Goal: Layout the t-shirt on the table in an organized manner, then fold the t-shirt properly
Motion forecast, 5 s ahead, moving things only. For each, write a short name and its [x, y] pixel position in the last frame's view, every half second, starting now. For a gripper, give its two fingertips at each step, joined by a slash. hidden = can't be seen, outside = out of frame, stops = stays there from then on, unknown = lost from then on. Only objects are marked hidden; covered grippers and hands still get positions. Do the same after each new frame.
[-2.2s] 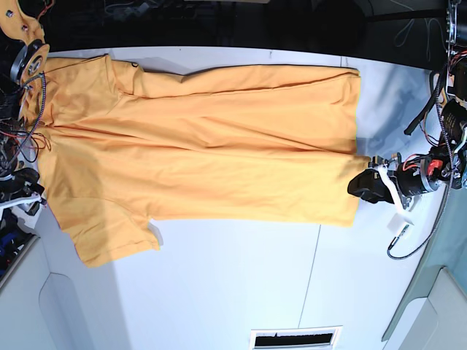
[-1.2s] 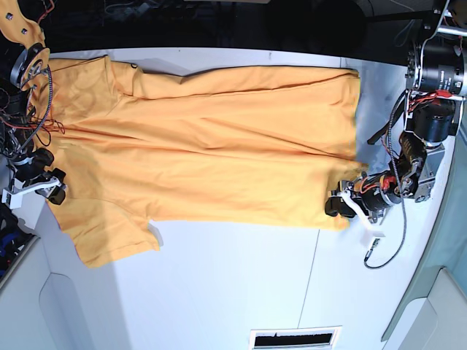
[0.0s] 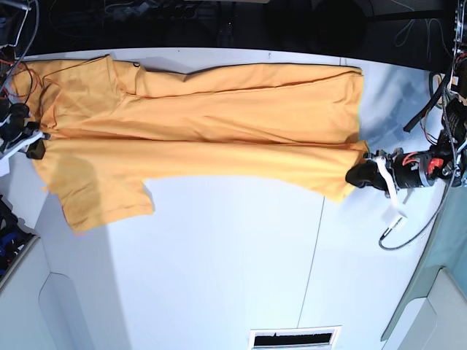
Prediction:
orange t-shirt: [188, 127] [187, 125] [187, 126] [188, 126] [189, 127] [192, 113] [192, 102] stops
robot's left gripper: [347, 179]/[346, 179] [342, 173]/[341, 173] [342, 174]/[341, 173] [339, 174]/[338, 173] [349, 180]/[348, 179] [357, 144]/[356, 143] [357, 110]/[356, 109] [370, 129]/[360, 119] [379, 130]/[363, 124] [368, 110]/[351, 104] [380, 112]/[361, 108]
robot's right gripper: [45, 160]/[44, 160] [23, 178]/[11, 172] [43, 201]/[28, 191] [84, 199]/[67, 192] [71, 219]/[71, 219] [55, 172]/[55, 172] [69, 114]/[69, 114] [73, 105]/[61, 104] [48, 139]/[47, 139] [91, 116]/[90, 116] [90, 122]/[90, 122]

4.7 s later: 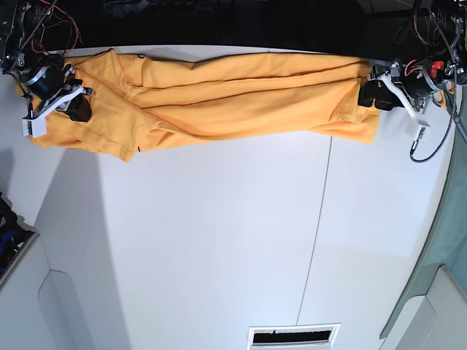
orange t-shirt: [192, 98] [193, 99] [190, 102] [191, 104] [204, 107] [198, 116] [172, 113] [168, 112] [171, 112] stops
robot's left gripper: [374, 111]/[355, 107] [380, 111]/[360, 108] [347, 103]/[328, 96] [348, 117]/[345, 116] [375, 133]/[372, 132] [346, 169]/[342, 167] [233, 148]/[230, 145] [190, 122]/[173, 105] [177, 133]/[161, 114] [189, 162]/[171, 141] [215, 144]/[204, 136]
robot's right gripper: [90, 125]/[89, 124] [90, 122]/[90, 122] [91, 121]/[90, 121] [91, 123]/[91, 123] [96, 141]/[88, 140] [94, 144]/[85, 144] [81, 145]/[73, 144] [49, 135]/[29, 128] [85, 116]/[68, 109] [92, 116]/[76, 109] [85, 107]/[84, 107]

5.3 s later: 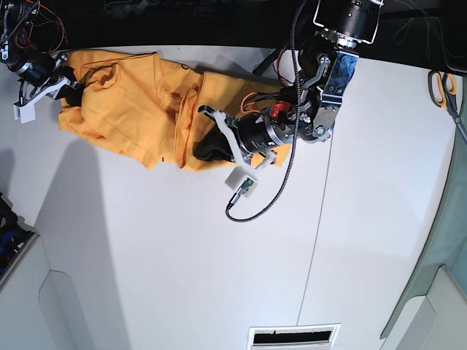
orange t-shirt: [172, 114] [172, 114] [153, 119] [151, 131] [163, 135] [171, 130] [180, 125] [183, 129] [186, 133] [201, 126] [216, 117]
robot's left gripper: [196, 157]/[193, 156] [188, 141]/[185, 140] [225, 162]/[223, 160] [241, 115]/[238, 113] [232, 116]/[230, 114] [250, 128]/[247, 127] [261, 183]/[259, 181] [165, 117]/[163, 115] [212, 116]/[210, 114] [236, 182]/[234, 180] [234, 186]/[232, 185]
robot's right gripper: [86, 106]/[85, 105] [85, 107]/[85, 106] [58, 124]/[57, 124] [64, 167]/[63, 167] [204, 130]/[201, 131] [280, 116]/[263, 128] [208, 222]/[208, 222] [184, 203]/[183, 203] [161, 179]/[161, 179] [174, 144]/[174, 144] [181, 136]/[181, 136]

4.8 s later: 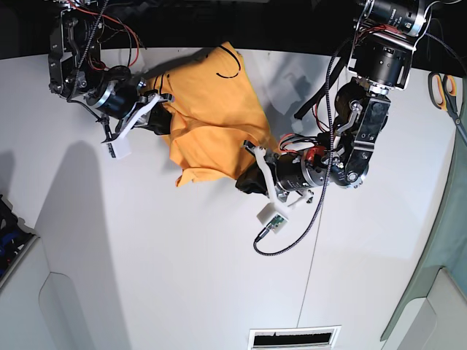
orange t-shirt: [213, 117] [217, 117] [220, 119] [226, 121] [233, 123] [239, 125] [244, 126] [248, 127] [250, 128] [252, 127] [254, 125]
robot's left gripper: [236, 187]/[233, 186] [235, 203]/[233, 200] [200, 124]/[198, 122] [193, 92]/[191, 90] [210, 90]/[208, 88] [238, 100]/[236, 98] [238, 98]/[236, 97] [238, 93]/[236, 91] [238, 91]/[236, 89] [257, 122]/[254, 120] [276, 129]/[274, 128]
robot's right gripper: [177, 134]/[177, 134] [180, 160]/[180, 160] [216, 185]/[216, 185] [203, 202]/[203, 202] [190, 244]/[190, 244] [227, 161]/[227, 161] [231, 162]/[231, 162] [253, 210]/[253, 210] [204, 248]/[204, 248] [159, 180]/[159, 180] [235, 164]/[235, 164]

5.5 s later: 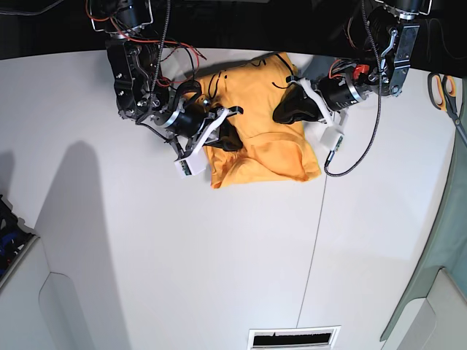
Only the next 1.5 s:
orange t-shirt: [256, 122] [250, 108] stops
robot's left gripper: [273, 113]/[270, 111] [272, 125]/[270, 123] [288, 140]/[286, 138] [348, 48]/[346, 46]
robot's right gripper: [241, 137]/[241, 137] [238, 118]/[237, 118] [223, 135]/[223, 135] [180, 43]/[180, 43]

